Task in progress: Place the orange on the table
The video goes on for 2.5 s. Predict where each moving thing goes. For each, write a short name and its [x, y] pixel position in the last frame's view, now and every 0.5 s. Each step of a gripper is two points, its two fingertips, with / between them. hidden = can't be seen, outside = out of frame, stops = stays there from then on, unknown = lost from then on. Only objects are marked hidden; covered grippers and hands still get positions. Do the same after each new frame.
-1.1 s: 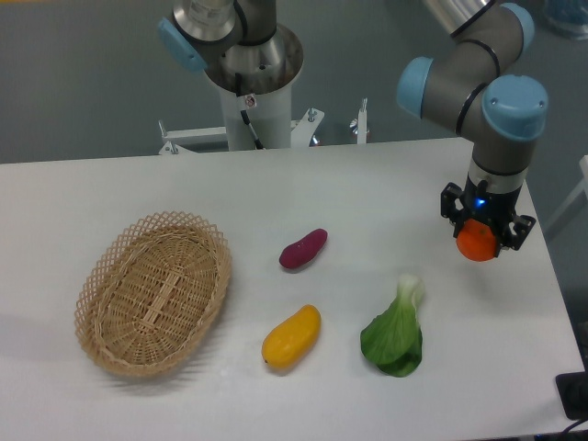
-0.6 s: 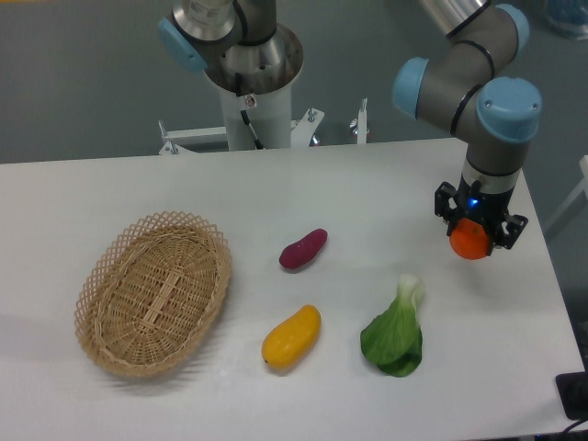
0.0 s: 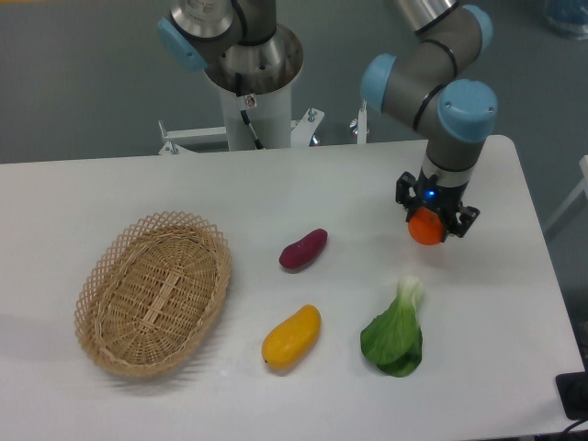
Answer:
orange: [427, 226] [390, 223] [360, 222] stops
gripper: [433, 233]/[416, 223] [399, 231]/[382, 220] [368, 233]/[342, 212] [390, 239]/[353, 212] [448, 239]/[404, 214] [502, 257]/[453, 233]

